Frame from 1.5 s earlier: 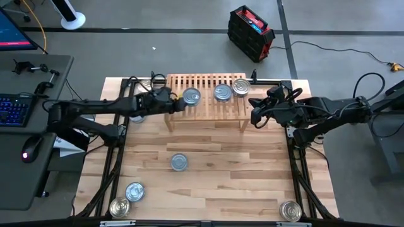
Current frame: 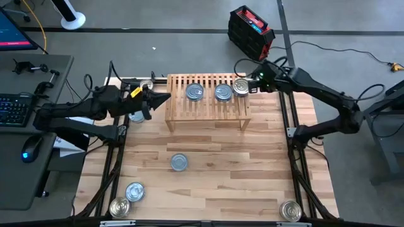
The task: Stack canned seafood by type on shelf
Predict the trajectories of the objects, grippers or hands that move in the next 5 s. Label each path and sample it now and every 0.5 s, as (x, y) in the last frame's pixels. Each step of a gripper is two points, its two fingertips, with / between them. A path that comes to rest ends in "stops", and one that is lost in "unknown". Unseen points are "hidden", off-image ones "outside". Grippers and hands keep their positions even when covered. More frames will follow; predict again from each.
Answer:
shiny gold lidded can: (290, 211) (290, 211) (290, 211) (290, 211) (290, 211) (290, 211) (287, 210) (282, 209) (271, 204) (244, 189) hidden
robot's left gripper: (171, 94)/(171, 94) (172, 96)/(172, 96) (172, 96)/(172, 96) (174, 108)/(174, 108) (185, 156)/(185, 156) (178, 150)/(178, 150) (186, 149)/(186, 149) (196, 155)/(196, 155) (196, 157)/(196, 157) stops
robot's right gripper: (261, 86)/(261, 86) (249, 87)/(249, 87) (246, 91)/(246, 91) (258, 95)/(258, 95) (249, 129)/(249, 129) (253, 180)/(253, 180) (277, 208)/(277, 208) (286, 211)/(286, 211) (262, 196)/(262, 196) (231, 174)/(231, 174) (259, 170)/(259, 163)

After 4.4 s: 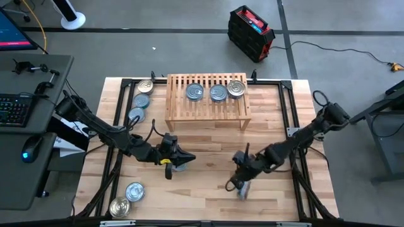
shiny gold lidded can: (244, 189) hidden hidden hidden hidden hidden hidden hidden (219, 116) (231, 87) (233, 82)
robot's left gripper: (196, 157)/(196, 157) (196, 158)/(196, 158) (196, 158)/(196, 158) (196, 158)/(196, 158) (196, 158)/(196, 158) (194, 163)/(194, 163) (194, 165)/(194, 165) (174, 143)/(174, 143) (164, 136)/(164, 136) stops
robot's right gripper: (234, 177)/(234, 177) (252, 168)/(252, 165) (273, 168)/(264, 155) (271, 163)/(260, 152) (267, 162)/(257, 150) (271, 165)/(260, 154) (267, 161)/(260, 154) (237, 183)/(235, 176) (235, 97)/(240, 95) (238, 80)/(242, 82) (237, 82)/(242, 84)

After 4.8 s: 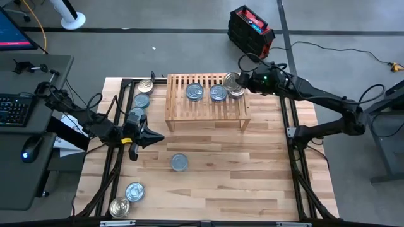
robot's left gripper: (164, 138)/(164, 138) (164, 137)/(164, 137) (164, 137)/(164, 137) (164, 137)/(164, 137) (164, 137)/(164, 137) (164, 137)/(164, 137) (164, 137)/(164, 137) (165, 132)/(165, 132) (178, 156)/(178, 156) (177, 163)/(177, 163) (183, 164)/(183, 164)
robot's right gripper: (237, 81)/(241, 83) (237, 82)/(242, 84) (237, 81)/(242, 84) (236, 80)/(244, 85) (234, 83)/(242, 88) (235, 83)/(244, 88) (236, 84)/(245, 89) (244, 84)/(255, 85) (246, 116)/(256, 111) (235, 155)/(235, 155) (223, 162)/(223, 162)

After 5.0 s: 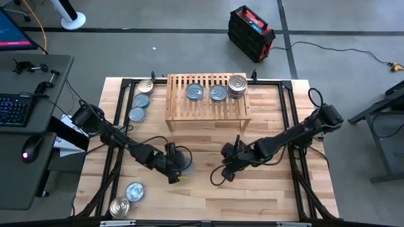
blue-grey lidded can: (186, 166) (196, 167) (194, 169) (194, 169) (189, 168) (190, 167) (191, 166) (194, 165) (194, 165) hidden (170, 143)
robot's left gripper: (183, 164)/(183, 164) (200, 161)/(200, 161) (178, 167)/(178, 167) (186, 165)/(186, 165) (183, 165)/(183, 165) (184, 164)/(184, 164) (193, 162)/(193, 162) (175, 152)/(175, 152) (168, 148)/(168, 148) (167, 135)/(167, 135) (150, 116)/(150, 116)
robot's right gripper: (223, 162)/(223, 162) (233, 171)/(233, 171) (212, 173)/(212, 173) (206, 170)/(206, 170) (195, 170)/(195, 170) (191, 166)/(191, 166) (190, 163)/(190, 163) (190, 163)/(190, 161) (197, 173)/(191, 159) (199, 173)/(193, 160) (186, 163)/(184, 158)

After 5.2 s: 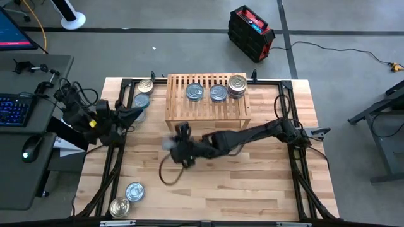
blue-grey lidded can: (170, 143) (174, 95) (174, 95) (174, 96) (176, 97) (177, 98) (177, 98) (177, 98) (177, 98) (177, 96) (176, 94)
robot's left gripper: (143, 110)/(143, 110) (141, 108)/(141, 108) (141, 109)/(141, 109) (141, 109)/(141, 109) (141, 109)/(141, 109) (141, 109)/(141, 109) (142, 105)/(142, 105) (157, 102)/(157, 102) (172, 110)/(172, 110) (178, 107)/(178, 107) (176, 103)/(176, 103)
robot's right gripper: (172, 144)/(171, 139) (175, 98)/(175, 94) (176, 98)/(175, 92) (175, 104)/(176, 96) (177, 106)/(178, 96) (190, 88)/(192, 82) (214, 87)/(214, 87) (206, 91)/(206, 91) (216, 86)/(216, 86) (225, 91)/(225, 91) (225, 92)/(225, 92)

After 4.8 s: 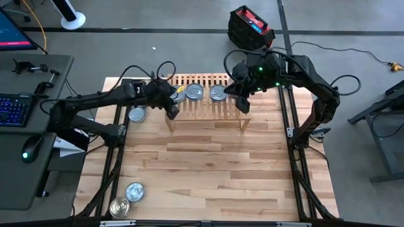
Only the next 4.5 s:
blue-grey lidded can: (134, 192) (134, 192) (134, 192) (134, 192) (134, 192) (137, 194) (168, 179) (188, 169) (192, 167) (196, 166)
robot's left gripper: (177, 102)/(177, 102) (169, 104)/(169, 104) (158, 152)/(158, 152) (134, 191)/(134, 191) (134, 197)/(134, 197) (134, 193)/(134, 193) (158, 190)/(158, 190) (200, 166)/(200, 166) (196, 176)/(196, 176) (193, 168)/(193, 168)
robot's right gripper: (225, 92)/(225, 92) (224, 94)/(224, 94) (222, 99)/(222, 99) (229, 143)/(229, 143) (240, 189)/(240, 189) (244, 196)/(244, 196) (244, 197)/(244, 197) (239, 195)/(239, 195) (222, 177)/(222, 175) (212, 173)/(214, 171)

